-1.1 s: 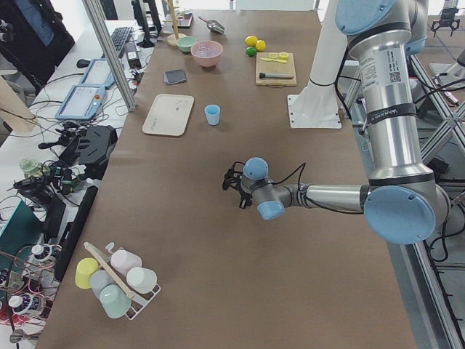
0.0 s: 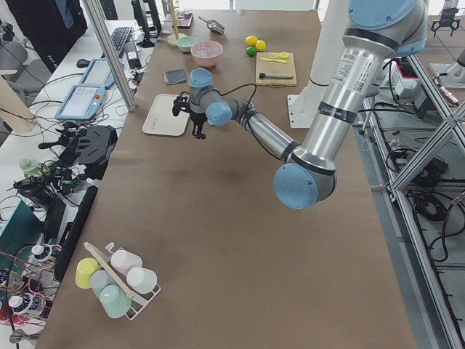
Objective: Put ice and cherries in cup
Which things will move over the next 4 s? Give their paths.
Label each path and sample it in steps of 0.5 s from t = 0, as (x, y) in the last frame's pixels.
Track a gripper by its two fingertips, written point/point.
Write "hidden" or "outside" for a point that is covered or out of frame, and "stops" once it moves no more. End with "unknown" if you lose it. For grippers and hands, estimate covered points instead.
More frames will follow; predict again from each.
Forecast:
robot's left gripper: (197, 131)/(198, 127) (205, 106)/(206, 103) (208, 103)/(208, 99) (208, 103)/(209, 96) (213, 118)/(215, 104) (201, 153)/(205, 138) (191, 205)/(196, 184) (200, 255)/(204, 228) (199, 267)/(205, 240)

